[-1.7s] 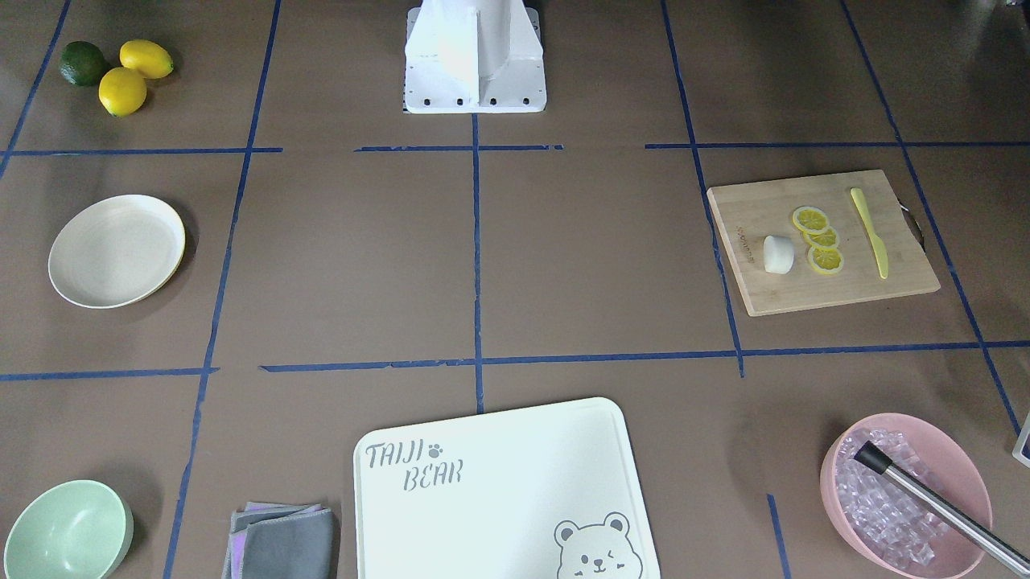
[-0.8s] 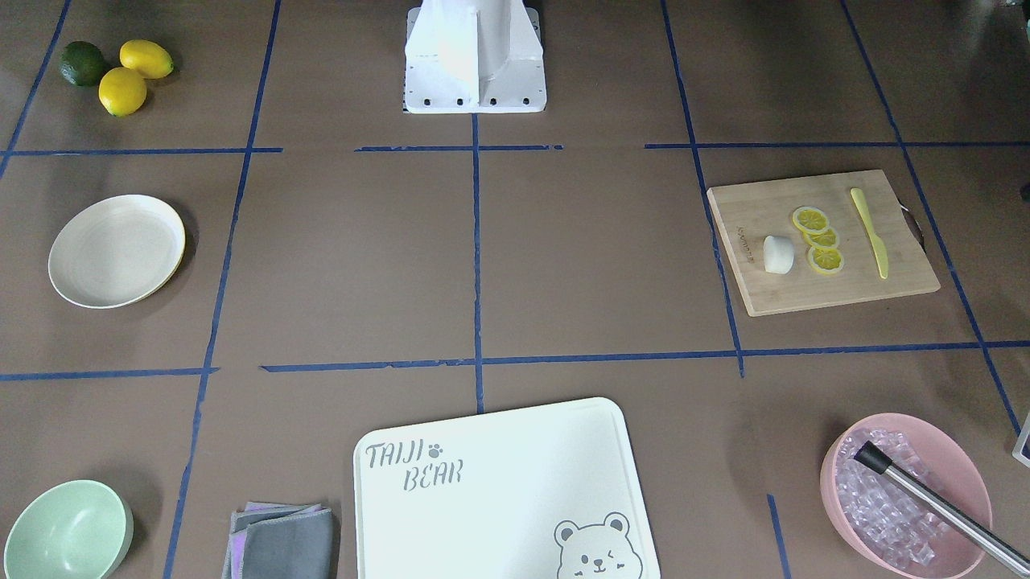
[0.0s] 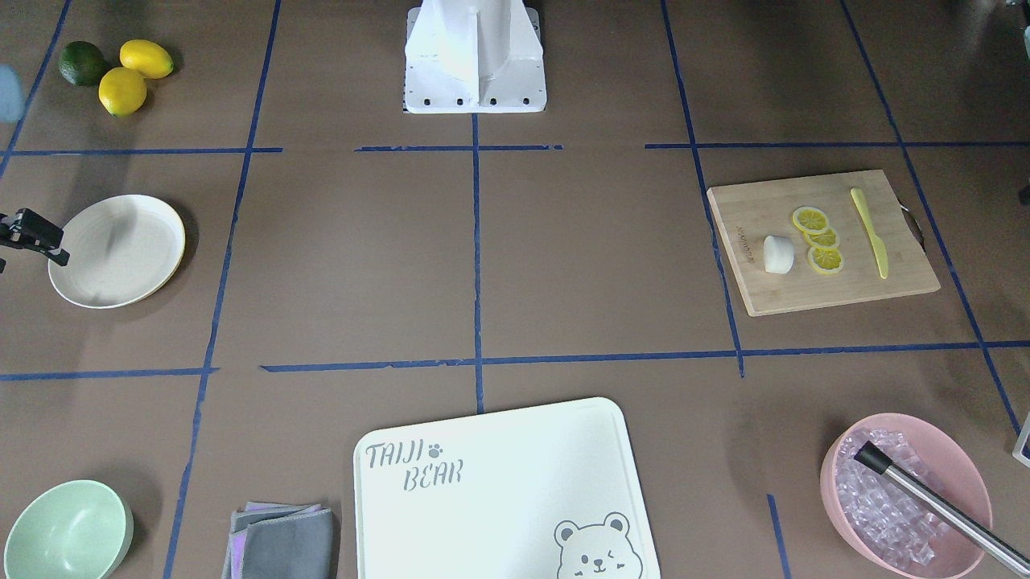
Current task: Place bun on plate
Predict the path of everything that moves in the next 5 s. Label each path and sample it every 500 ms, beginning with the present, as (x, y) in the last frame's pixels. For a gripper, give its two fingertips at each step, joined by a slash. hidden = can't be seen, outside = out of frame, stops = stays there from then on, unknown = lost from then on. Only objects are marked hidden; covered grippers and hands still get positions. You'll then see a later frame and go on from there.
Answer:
round white plate: (116, 251) (116, 251) (116, 251) (166, 260) (234, 272) (345, 276) (454, 272) (470, 268) (484, 264) stops
robot's left gripper: outside/(1023, 201) outside/(1023, 201) outside/(1023, 201) outside/(1023, 201) outside/(1023, 202) outside/(1023, 202) outside/(1021, 202) outside/(1020, 203) outside/(1015, 209) outside/(998, 212) outside/(996, 213)
robot's right gripper: (67, 262)/(9, 269) (86, 243)/(34, 250) (88, 251)/(59, 256) (88, 252)/(80, 253) (148, 280)/(144, 281) (296, 288)/(293, 289) (410, 276)/(407, 277) (427, 268)/(423, 269) (428, 278)/(392, 283) (277, 330)/(212, 343) (27, 318)/outside

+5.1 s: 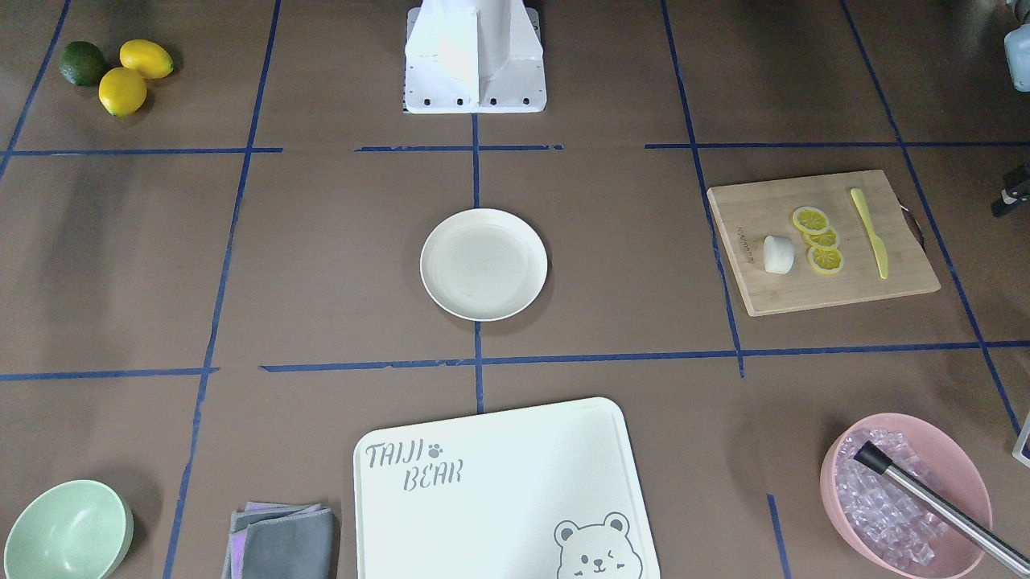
small white bun: (779, 254) (779, 254) (779, 254) (778, 254) (773, 255) (769, 256) (759, 257) (662, 257) (564, 257) (503, 258) (470, 259)
robot's left gripper: outside/(996, 213) (1017, 229)/(958, 223) (889, 255)/(833, 254) (802, 255)/(750, 253) (797, 254)/(745, 252) (781, 259)/(754, 258) (761, 259)/(751, 258) (681, 267)/(671, 267) (546, 257)/(535, 257) (478, 256)/(466, 257) (488, 261)/(455, 262)

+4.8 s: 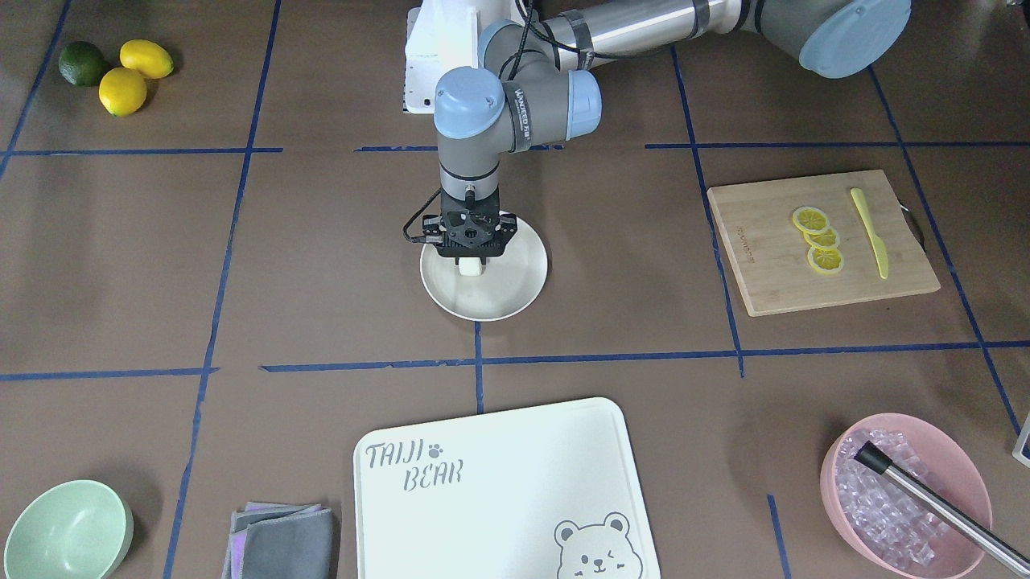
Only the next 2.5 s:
robot's left gripper: (480, 260)/(460, 260) (504, 264)/(451, 265) (607, 268)/(548, 263) (849, 274)/(786, 261) outside/(1024, 221) outside

